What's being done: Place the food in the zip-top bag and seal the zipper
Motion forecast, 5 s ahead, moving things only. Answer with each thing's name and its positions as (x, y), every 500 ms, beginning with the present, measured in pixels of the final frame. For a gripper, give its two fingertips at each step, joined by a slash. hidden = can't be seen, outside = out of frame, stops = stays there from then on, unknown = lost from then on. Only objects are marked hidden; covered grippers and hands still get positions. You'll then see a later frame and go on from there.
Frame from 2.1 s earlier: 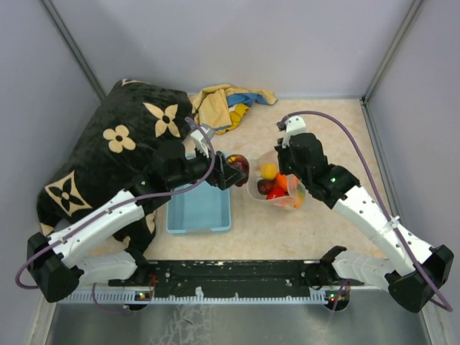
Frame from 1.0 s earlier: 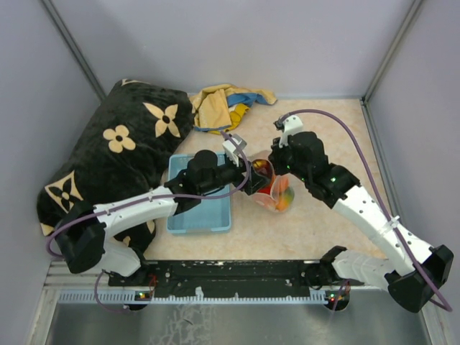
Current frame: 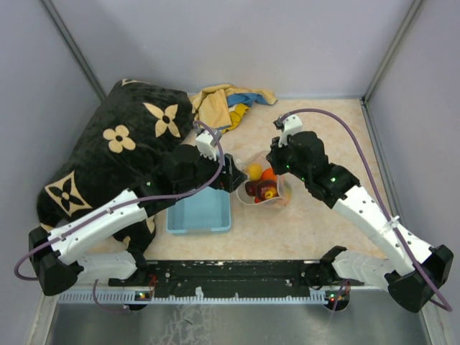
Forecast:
orange-green mango: (283, 196) (282, 197) (283, 197) (280, 198) (274, 199) (270, 200) (267, 201) (265, 202) (268, 203) (271, 204) (272, 205)
robot's left gripper: (227, 169)/(246, 176) (237, 176)/(241, 177) (234, 168)/(234, 168) (226, 180)/(241, 178) (243, 172)/(243, 172) (240, 172)/(240, 172) (239, 173)/(239, 173) (237, 168)/(237, 168) (210, 154)/(222, 152) (209, 150)/(222, 161) (227, 153)/(231, 168)
robot's right gripper: (267, 156)/(268, 156) (266, 158)/(266, 158) (269, 160)/(271, 159) (266, 163)/(267, 162) (266, 165)/(273, 161) (272, 194)/(286, 180) (272, 203)/(281, 193) (277, 197)/(278, 195) (280, 188)/(281, 187) stops

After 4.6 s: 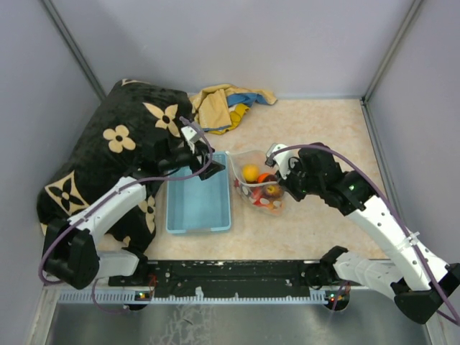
dark red apple: (272, 188) (272, 190) (273, 189) (274, 184) (270, 183) (264, 187) (262, 190) (263, 190) (265, 189) (270, 187) (272, 185)
yellow lemon: (250, 172) (251, 173) (251, 173) (246, 172) (240, 172) (237, 172) (238, 172) (238, 172) (237, 172) (236, 175) (236, 177)
orange fruit: (265, 180) (265, 181) (266, 181) (262, 178) (256, 177) (252, 178) stops
dark purple plum: (244, 188) (244, 189) (244, 189) (238, 185) (232, 184) (230, 184) (231, 185) (230, 185) stops
bright red fruit: (258, 196) (259, 196) (259, 196) (257, 193) (251, 194) (247, 192) (245, 191) (245, 192) (246, 194) (249, 196) (251, 196)
orange-green mango: (272, 204) (272, 205) (273, 206) (270, 200) (265, 199) (259, 201) (257, 203) (257, 203) (259, 203) (262, 203) (264, 201)
robot's left gripper: (214, 151)/(224, 166) (229, 154)/(232, 169) (234, 156)/(235, 161) (230, 160)/(230, 160) (224, 162)/(224, 162) (224, 159)/(224, 159) (224, 159)/(224, 159) (224, 159)/(224, 159) (226, 159)/(226, 159) (224, 158)/(225, 159) (227, 150)/(229, 167)
robot's right gripper: (282, 186)/(282, 186) (282, 187)/(283, 186) (283, 186)/(284, 186) (289, 184)/(289, 183) (277, 175)/(283, 165) (231, 162)/(237, 148) (218, 156)/(222, 147) (220, 155)/(221, 154) (231, 158)/(232, 156) (242, 165)/(243, 164) (242, 169)/(242, 168)

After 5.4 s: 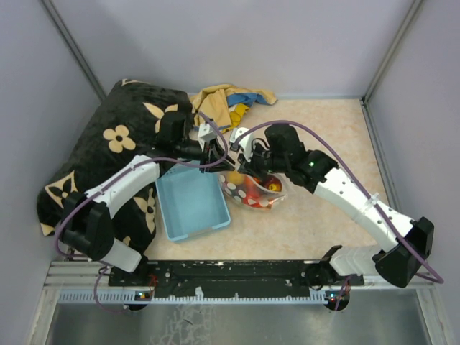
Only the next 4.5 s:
dark red apple: (272, 185) (274, 183) (271, 184) (267, 181) (268, 177) (270, 174) (270, 176) stops
clear polka-dot zip-top bag: (253, 188) (254, 185) (253, 185) (251, 181) (251, 175) (253, 171) (254, 174) stops
yellow lemon: (235, 178) (238, 175) (238, 175) (237, 170) (241, 164) (245, 160) (245, 162) stops
orange fruit: (253, 181) (254, 179) (254, 181) (252, 178) (255, 172) stops
dark purple plum: (229, 188) (230, 187) (231, 188) (229, 183) (233, 175) (237, 170) (236, 172) stops
bright red fruit: (251, 196) (254, 195) (252, 195) (248, 191) (249, 184) (251, 181) (251, 183) stops
robot's left gripper: (235, 164)/(235, 168) (235, 165)/(235, 165) (231, 159)/(231, 159) (227, 154)/(227, 154) (228, 142)/(228, 142) (231, 139)/(231, 139) (220, 127)/(228, 137) (167, 121)/(191, 131) (104, 151)/(133, 145) (86, 148)/(117, 141)
robot's right gripper: (239, 169)/(240, 168) (249, 166)/(250, 165) (265, 170)/(266, 169) (277, 176)/(277, 175) (287, 179)/(288, 178) (290, 176)/(291, 175) (294, 175)/(299, 171) (297, 159)/(320, 151) (346, 152)/(369, 162) (363, 143)/(389, 154)

